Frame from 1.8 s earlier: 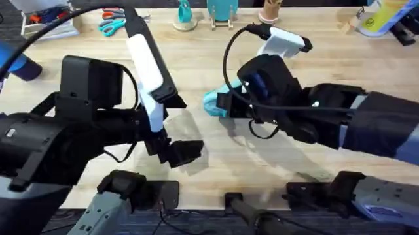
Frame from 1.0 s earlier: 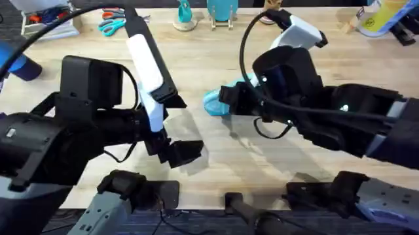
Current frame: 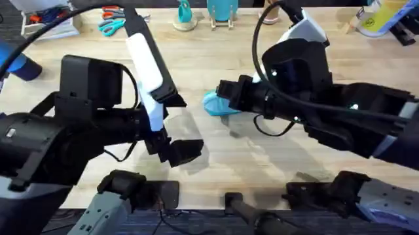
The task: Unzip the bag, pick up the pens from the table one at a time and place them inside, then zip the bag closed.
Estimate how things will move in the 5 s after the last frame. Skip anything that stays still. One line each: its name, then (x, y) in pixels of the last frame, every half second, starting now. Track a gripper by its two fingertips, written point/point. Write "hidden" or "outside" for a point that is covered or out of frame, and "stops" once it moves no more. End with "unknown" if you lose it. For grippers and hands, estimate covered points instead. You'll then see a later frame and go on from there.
robot's left gripper: (187, 106)/(202, 138) (195, 92)/(208, 125) (210, 91)/(217, 122) (214, 86)/(220, 115) (216, 84)/(221, 109) (218, 96)/(218, 97) stops
robot's right gripper: (220, 91)/(220, 91) (220, 91)/(220, 91) (220, 91)/(220, 91) (220, 91)/(220, 91) (220, 91)/(220, 91) (220, 91)/(220, 91) (233, 93)/(233, 93) (265, 81)/(265, 81) (276, 77)/(276, 77) (292, 76)/(313, 80) (283, 111)/(313, 102)

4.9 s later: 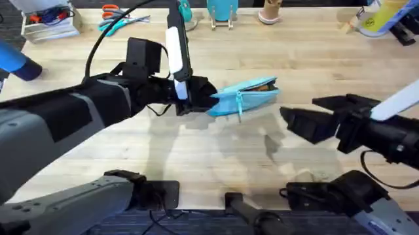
robot's right gripper: (285, 107)/(314, 100) (282, 114)/(312, 101) (282, 115)/(312, 99) (279, 121)/(306, 101) (261, 124)/(286, 105) (233, 121)/(256, 103) (225, 110)/(249, 98) (226, 102)/(245, 95) (235, 97)/(241, 95) (238, 96)/(238, 96) (243, 89)/(243, 89)

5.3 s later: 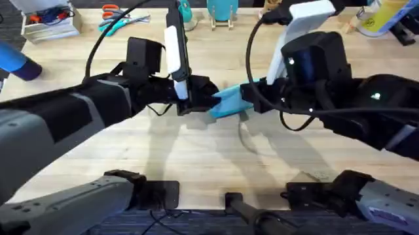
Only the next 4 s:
robot's left gripper: (220, 97)/(220, 97) (220, 97)/(220, 97) (220, 97)/(220, 97) (220, 97)/(220, 97) (221, 97)/(221, 97) (220, 98)/(220, 98) (220, 98)/(220, 98) (217, 83)/(222, 112) (204, 63)/(221, 92)
robot's right gripper: (246, 86)/(246, 86) (253, 86)/(254, 86) (276, 79)/(276, 79) (287, 79)/(287, 79) (285, 88)/(285, 89) (288, 70)/(318, 78) (307, 53)/(342, 64) (302, 71)/(337, 79) (301, 78)/(336, 86)

